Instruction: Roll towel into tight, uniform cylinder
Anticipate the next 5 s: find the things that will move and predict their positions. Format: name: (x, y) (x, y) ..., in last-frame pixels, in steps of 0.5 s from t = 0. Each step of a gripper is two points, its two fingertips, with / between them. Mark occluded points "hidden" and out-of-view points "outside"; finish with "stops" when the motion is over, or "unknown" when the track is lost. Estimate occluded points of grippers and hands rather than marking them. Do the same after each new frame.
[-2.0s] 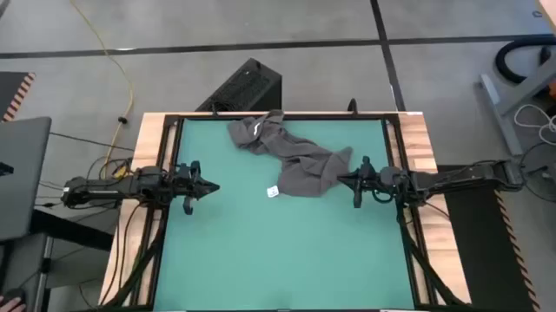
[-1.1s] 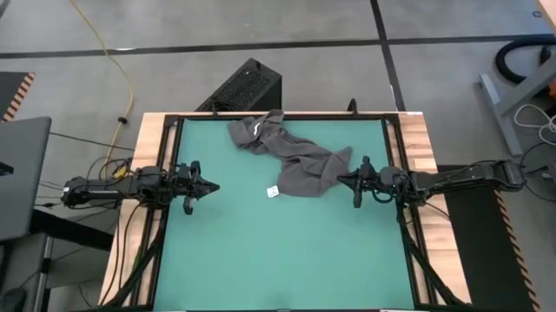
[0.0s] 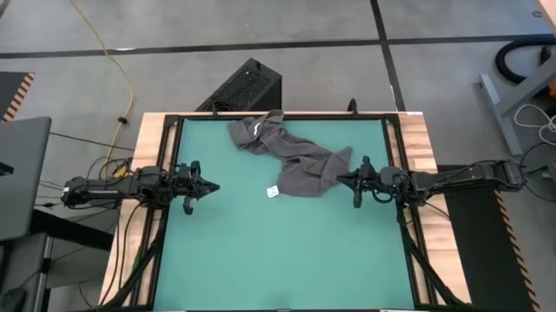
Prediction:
gray towel: (294, 156) (294, 156) (294, 156) (294, 156) (294, 156) (294, 157) (289, 157) (286, 168) (295, 176) (299, 177) (299, 178)
robot's left gripper: (219, 187)/(219, 187) (219, 187)/(219, 187) (219, 183)/(219, 183) (210, 154)/(210, 154) (217, 158)/(217, 158) (227, 167)/(227, 167) stops
robot's right gripper: (336, 179)/(337, 177) (336, 179)/(337, 177) (336, 178)/(336, 176) (335, 166)/(336, 163) (338, 156)/(342, 150) (330, 169)/(334, 163) (310, 156)/(310, 155) (317, 165)/(317, 165) (341, 191)/(344, 187) (338, 184)/(343, 173) (330, 178)/(334, 168)

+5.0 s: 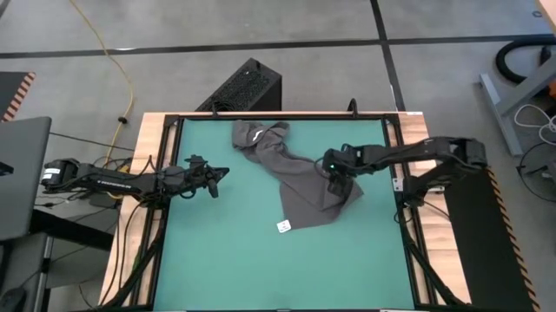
gray towel: (299, 178) (299, 178) (295, 174) (315, 201) (335, 228) (315, 186) (315, 185) (315, 185) (315, 185) (315, 185) (309, 175)
robot's left gripper: (230, 169)/(230, 169) (229, 169)/(229, 169) (229, 169)/(229, 169) (229, 170)/(229, 170) (229, 169)/(229, 169) (229, 168)/(229, 168) (248, 184)/(248, 184) (277, 212)/(277, 214) (285, 217)/(285, 230) (278, 209)/(280, 222) (271, 198)/(271, 199)
robot's right gripper: (330, 178)/(334, 168) (333, 177)/(333, 177) (321, 174)/(321, 174) (305, 230)/(304, 230) (307, 159)/(307, 158) (325, 148)/(325, 148) (323, 133)/(323, 133) (324, 136)/(325, 136) (324, 137)/(324, 137) (326, 141)/(326, 140) (328, 133)/(329, 132)

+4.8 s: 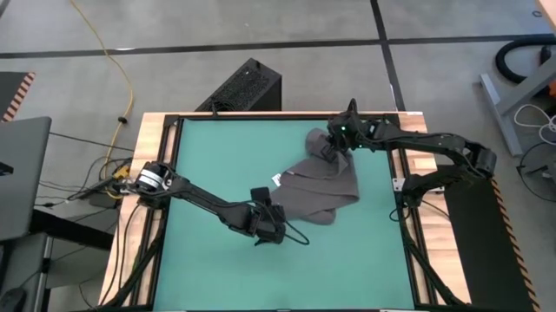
gray towel: (315, 185) (301, 158) (285, 142) (280, 169) (284, 190) (284, 190) (284, 191) (284, 192) (283, 189) (287, 176) (309, 137)
robot's left gripper: (275, 204)/(277, 212) (253, 162)/(253, 162) (195, 113)/(195, 113) (226, 203)/(226, 203) (225, 210)/(225, 210) (226, 209)/(226, 209) (225, 212)/(225, 212) (228, 217)/(228, 217) (230, 217)/(230, 217) (226, 190)/(226, 190) (195, 107)/(195, 107)
robot's right gripper: (327, 139)/(327, 139) (338, 117)/(338, 117) (357, 98)/(358, 98) (338, 167)/(338, 167) (347, 166)/(350, 164) (303, 188)/(304, 180) (268, 206)/(267, 196) (262, 205)/(262, 196) (265, 198)/(265, 197) (305, 156)/(305, 156) (407, 97)/(407, 96)

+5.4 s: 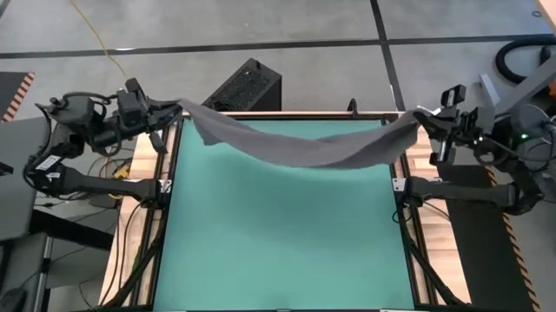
gray towel: (301, 146) (304, 163) (291, 151) (294, 147) (294, 159) (290, 174) (285, 188) (285, 193) (285, 198) stops
robot's left gripper: (184, 101)/(184, 101) (186, 110)/(186, 110) (192, 100)/(192, 100) (196, 121)/(196, 121) (207, 176)/(207, 176) (193, 138)/(193, 138) (204, 140)/(204, 140) (204, 165)/(204, 165) (197, 187)/(197, 187) (203, 197)/(203, 197) (205, 206)/(205, 206)
robot's right gripper: (404, 109)/(405, 108) (400, 107)/(400, 106) (367, 89)/(368, 89) (376, 108)/(377, 108) (379, 158)/(378, 158) (367, 134)/(367, 133) (353, 137)/(353, 136) (356, 173)/(356, 173) (365, 186)/(365, 185) (370, 201)/(370, 200) (374, 209)/(374, 208)

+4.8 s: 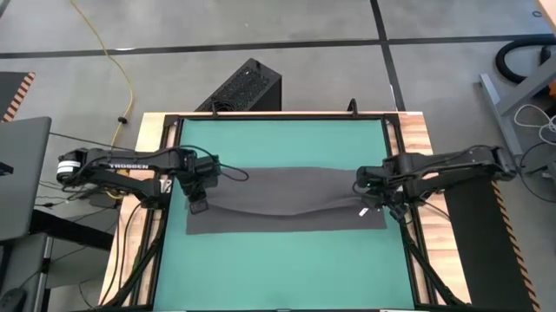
robot's left gripper: (203, 202)/(203, 202) (204, 211)/(204, 211) (201, 216)/(201, 216) (198, 221)/(198, 221) (199, 220)/(199, 220) (199, 220)/(199, 220) (199, 221)/(199, 221) (198, 221)/(198, 221) (199, 219)/(199, 219) stops
robot's right gripper: (374, 207)/(373, 207) (377, 210)/(376, 210) (378, 212)/(377, 212) (378, 212)/(377, 211) (377, 207)/(375, 205) (377, 207)/(374, 203) (380, 208)/(377, 203) (379, 202)/(374, 194) (350, 194)/(347, 182) (322, 184)/(324, 176) (324, 214)/(325, 206)

